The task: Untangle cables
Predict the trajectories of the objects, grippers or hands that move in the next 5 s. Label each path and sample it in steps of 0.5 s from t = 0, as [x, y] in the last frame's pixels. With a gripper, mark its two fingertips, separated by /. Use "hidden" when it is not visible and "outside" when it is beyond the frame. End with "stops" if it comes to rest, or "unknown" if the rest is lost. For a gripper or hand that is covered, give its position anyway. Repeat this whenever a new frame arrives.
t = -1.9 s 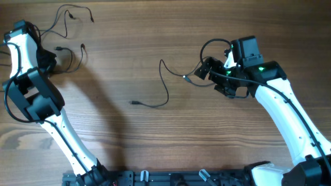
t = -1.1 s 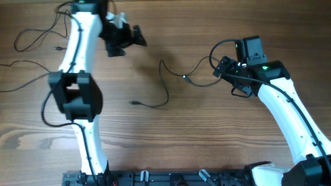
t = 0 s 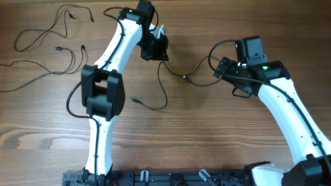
black USB cable: [177, 80] [177, 80] [177, 77] [165, 62] [118, 54] [64, 77] [25, 99] [24, 100] [20, 101] [19, 101] [22, 101]
robot's left gripper: [168, 59]/[168, 59] [157, 68]/[172, 67] [166, 67]/[170, 67] [153, 13]/[153, 13] [100, 3]/[100, 3] outside outside outside outside outside/[6, 106] [14, 126]/[18, 115]

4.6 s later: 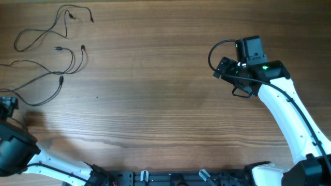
black USB cable: [19, 101] [23, 102] [27, 102] [30, 106] [32, 107] [34, 110] [36, 113] [38, 114] [39, 113] [39, 116] [40, 124]
robot's left gripper: [9, 134]/[17, 110] [16, 124]/[18, 117] [48, 111]/[48, 111] [39, 104]/[35, 84] [38, 109]/[42, 92] [46, 103]/[46, 103] [47, 109]/[47, 109] [44, 111]/[46, 100] [24, 102]/[30, 89] [31, 108]/[31, 108] [40, 127]/[49, 104]

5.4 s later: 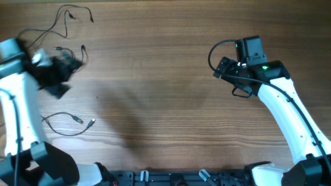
robot's left gripper: [71, 86]/[85, 64] [119, 79]/[144, 75] [96, 105]/[125, 110] stops
robot's right gripper: [219, 70]/[243, 82] [220, 71]/[243, 82] [219, 70]/[243, 82] [231, 63]/[256, 76] [240, 83]/[270, 82] [235, 95]/[263, 92] [233, 96]/[260, 93] [236, 96]/[265, 93] stops

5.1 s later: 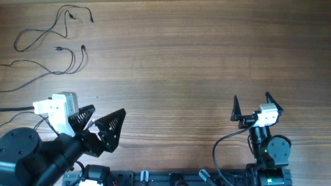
robot's left gripper: [96, 106]/[125, 110] [87, 112]/[118, 114] [92, 123]/[120, 123] [100, 112]/[126, 117] [99, 101]/[126, 106] [98, 98]/[125, 101] [94, 98]/[121, 100] [90, 98]/[118, 100] stops

